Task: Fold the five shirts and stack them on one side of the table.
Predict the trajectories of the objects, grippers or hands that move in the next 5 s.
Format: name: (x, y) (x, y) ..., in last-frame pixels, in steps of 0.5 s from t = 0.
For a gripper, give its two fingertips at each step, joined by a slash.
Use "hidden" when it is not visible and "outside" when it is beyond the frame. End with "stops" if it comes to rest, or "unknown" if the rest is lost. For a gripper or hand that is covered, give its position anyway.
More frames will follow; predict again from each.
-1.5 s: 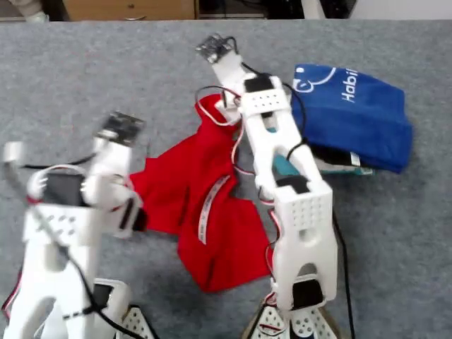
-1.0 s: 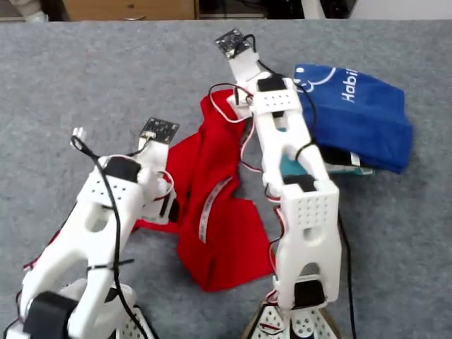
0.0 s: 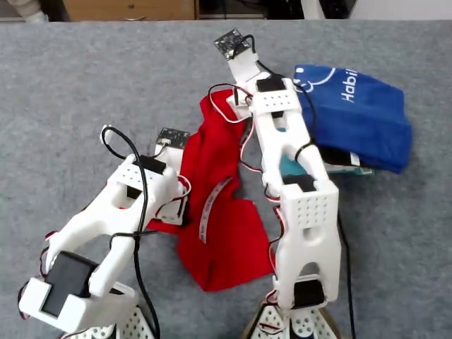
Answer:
red T-shirt: (206, 201) (206, 201) (206, 201) (206, 201) (206, 201) (207, 201) (207, 201) (203, 200) (204, 200) (196, 188) (189, 174)
left gripper: (162, 210)/(181, 214) (164, 209)/(177, 212) (165, 208)/(174, 210) (161, 202)/(167, 204) (157, 200)/(163, 201) (161, 205)/(167, 207) (161, 208)/(167, 209) (144, 206)/(150, 207) (145, 206)/(151, 207) (118, 175)/(124, 175) outside
right gripper: (234, 112)/(239, 109) (234, 112)/(239, 109) (234, 112)/(239, 109) (234, 112)/(239, 109) (234, 112)/(239, 109) (234, 112)/(239, 109) (234, 112)/(239, 109) (234, 112)/(239, 109) (234, 112)/(239, 109) (232, 87)/(238, 84) (260, 52)/(271, 49)

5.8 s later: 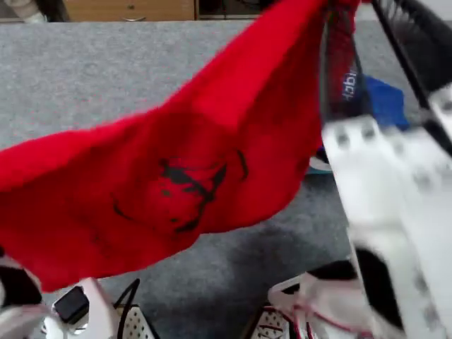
red T-shirt: (184, 159) (176, 173) (136, 153) (137, 141) (144, 154) (153, 175) (151, 176) (148, 177) stops
left gripper: outside outside outside (8, 92)/(13, 93) (31, 119)/(37, 120) (53, 161)/(58, 162) (48, 182)/(54, 183) (44, 203)/(49, 203) (51, 225)/(61, 227) (30, 198)/(50, 195) (36, 176)/(56, 172)
right gripper: (339, 1)/(362, 0) (283, 21)/(299, 15) (175, 5)/(184, 2) (165, 17)/(171, 15) (180, 51)/(186, 48) (204, 124)/(210, 121) (217, 169)/(223, 167) (230, 215)/(236, 213) (232, 223)/(242, 216) (224, 193)/(238, 183) (206, 137)/(221, 128)

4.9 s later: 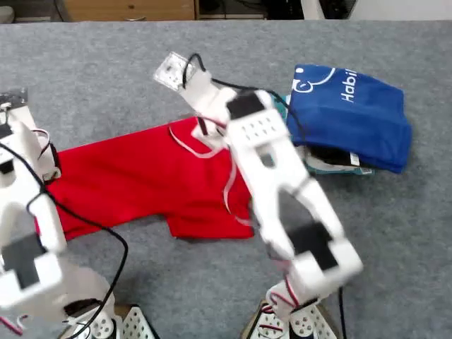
left gripper: (37, 177)/(58, 172) (34, 175)/(49, 169) (24, 169)/(40, 162) (25, 190)/(42, 183) (36, 230)/(53, 224) (33, 235)/(50, 230) (21, 232)/(38, 225) (11, 232)/(27, 224) (1, 232)/(16, 222) (1, 246)/(16, 237) (0, 247)/(4, 240)
right gripper: (203, 141)/(218, 132) (220, 120)/(233, 114) (226, 111)/(239, 105) (222, 118)/(234, 112) (221, 155)/(233, 149) (235, 168)/(246, 162) (225, 178)/(236, 170) (211, 208)/(221, 198) (197, 237)/(206, 225) (188, 246)/(194, 234) (185, 234)/(189, 229)

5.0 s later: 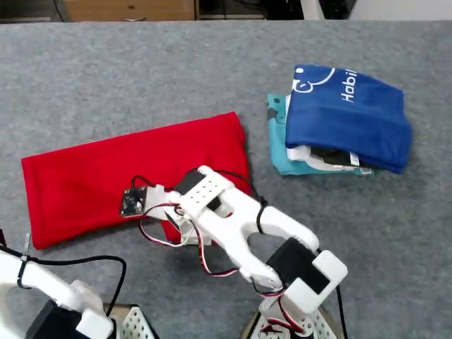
red T-shirt: (141, 179) (138, 177) (136, 176) (132, 175) (129, 174) (129, 174) (129, 174) (129, 173) (114, 175) (77, 181) (90, 176)
left gripper: (0, 247)/(4, 240) outside outside outside outside outside (15, 214)/(35, 207) (30, 211)/(45, 203) (38, 209)/(46, 206) outside (25, 174)/(31, 172)
right gripper: (185, 234)/(189, 229) (182, 212)/(185, 207) (176, 188)/(180, 183) (168, 163)/(172, 158) (160, 137)/(163, 132) (169, 137)/(174, 129) (177, 140)/(183, 131) (177, 141)/(184, 131) (179, 140)/(185, 129) (183, 136)/(190, 124) (217, 118)/(227, 106)

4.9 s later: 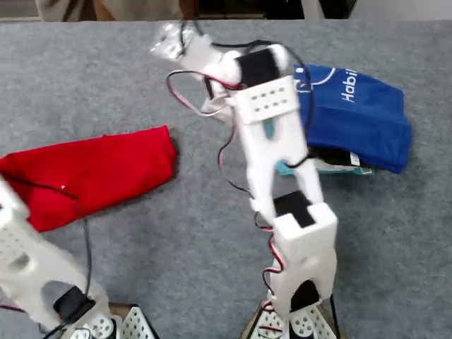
red T-shirt: (85, 177) (113, 170) (121, 170) (122, 171) (122, 172) (122, 172) (122, 172) (123, 171) stops
left gripper: (3, 182)/(8, 179) (115, 143)/(121, 143) (152, 141)/(161, 141) (25, 154)/(35, 150) outside outside outside outside outside outside outside
right gripper: (212, 115)/(221, 103) (238, 127)/(249, 115) (253, 129)/(264, 118) (185, 138)/(195, 125) (165, 138)/(174, 125) (156, 135)/(164, 122) (147, 133)/(155, 120) (131, 160)/(139, 145) (125, 175)/(133, 160) (127, 176)/(134, 163) (137, 180)/(144, 170)

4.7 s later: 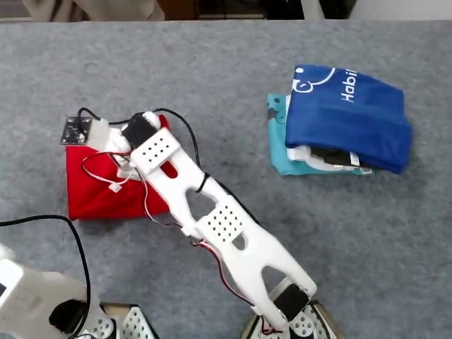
red T-shirt: (124, 170) (128, 173) (131, 176) (134, 177) stops
left gripper: outside outside outside outside (0, 192)/(10, 185) (55, 160)/(69, 153) (69, 147)/(82, 143) (42, 145)/(57, 139) (15, 151)/(28, 144) (54, 155)/(67, 150) (93, 158)/(105, 155)
right gripper: (129, 174)/(135, 162) (145, 186)/(152, 177) (158, 196)/(166, 188) (165, 198)/(172, 191) (171, 200)/(179, 193) (171, 153)/(180, 146) (167, 138)/(176, 131) (180, 125)/(189, 118) (198, 118)/(208, 111) (190, 130)/(199, 123) (181, 142)/(191, 135)

